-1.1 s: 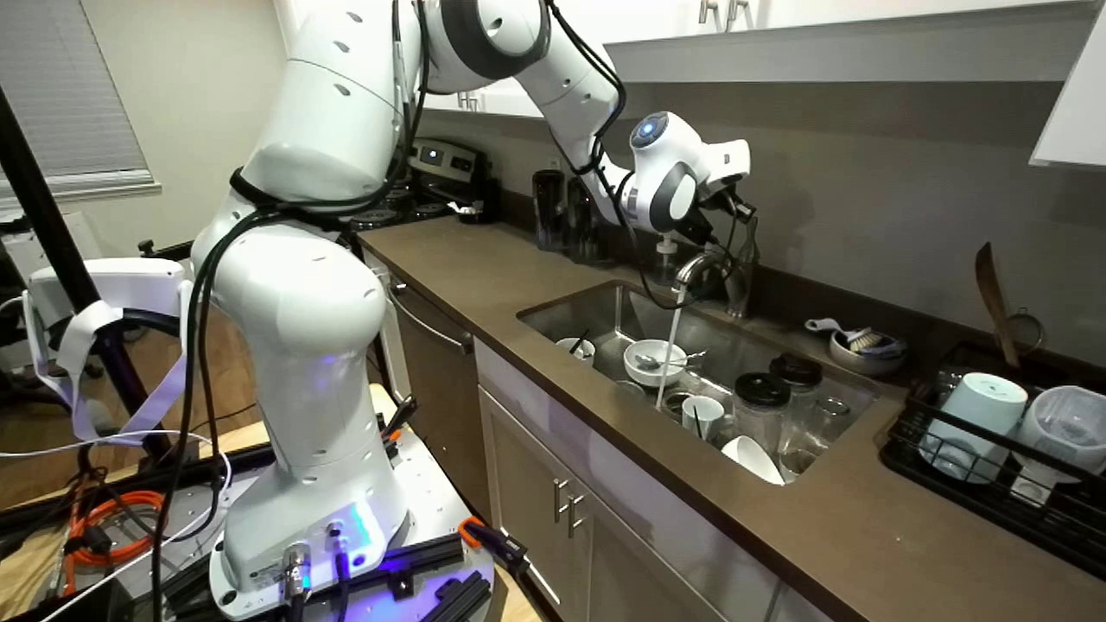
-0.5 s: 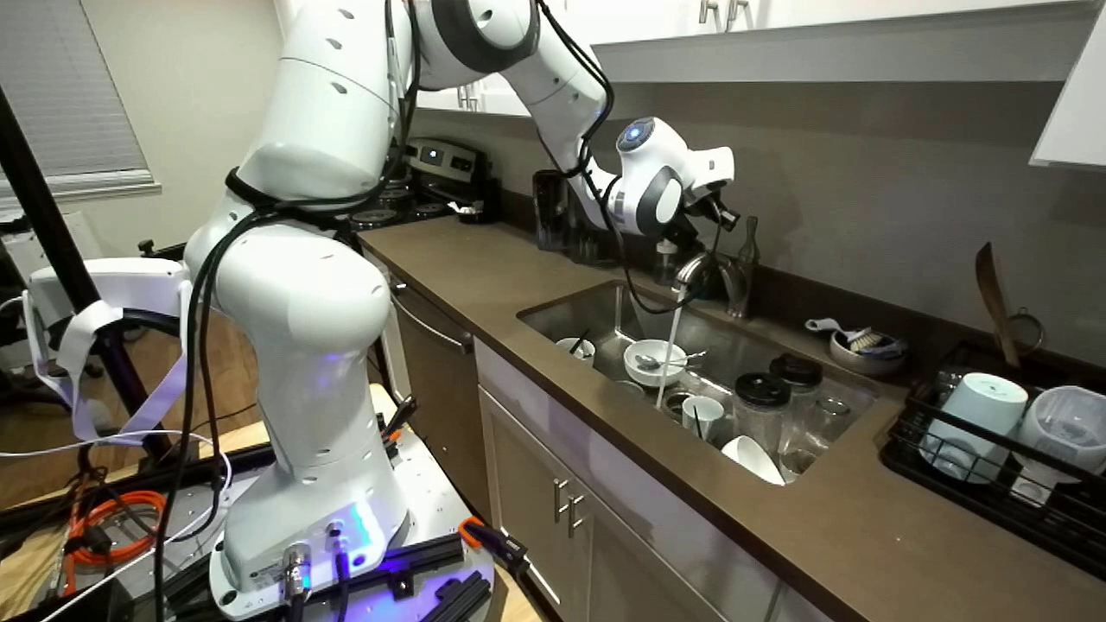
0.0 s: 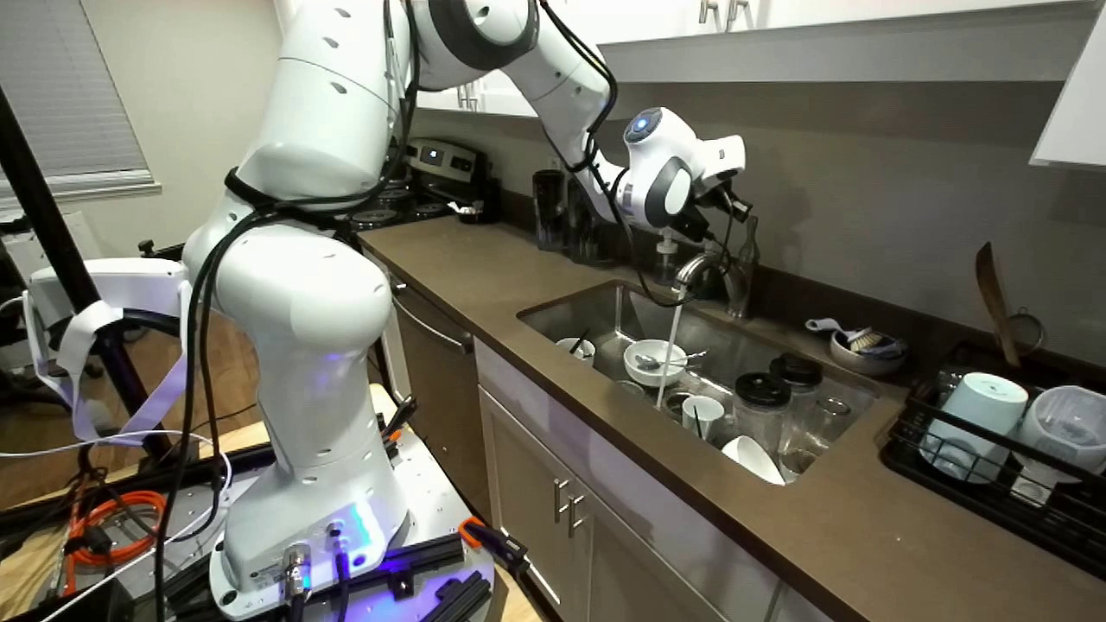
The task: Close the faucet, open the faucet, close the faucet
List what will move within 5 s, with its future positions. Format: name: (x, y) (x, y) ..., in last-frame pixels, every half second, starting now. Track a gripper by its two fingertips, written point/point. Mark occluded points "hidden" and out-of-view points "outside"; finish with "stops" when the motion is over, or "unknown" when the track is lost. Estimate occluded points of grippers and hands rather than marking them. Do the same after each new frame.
gripper: (743, 218)/(743, 218) (748, 200)/(748, 200) (757, 201)/(757, 201) (757, 201)/(756, 201) (752, 203)/(752, 203) (755, 206)/(755, 206) (764, 210)/(763, 210) (762, 216)/(762, 216) (774, 219)/(774, 219) (786, 209)/(786, 209) (780, 208)/(779, 208)

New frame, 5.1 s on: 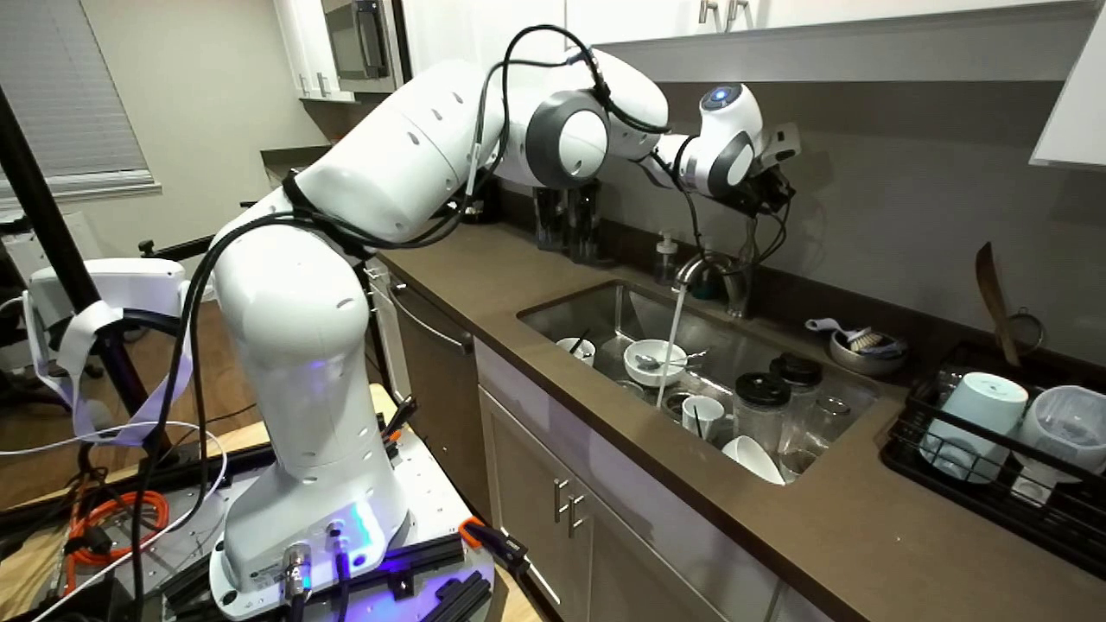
gripper: (778, 209)/(778, 209) (761, 218)/(761, 218) (761, 218)/(761, 218) (756, 220)/(755, 220) (744, 228)/(744, 228) (736, 230)/(736, 230) (726, 245)/(726, 245) (752, 204)/(752, 204) (741, 206)/(741, 206) (710, 225)/(710, 225) (692, 237)/(692, 237)

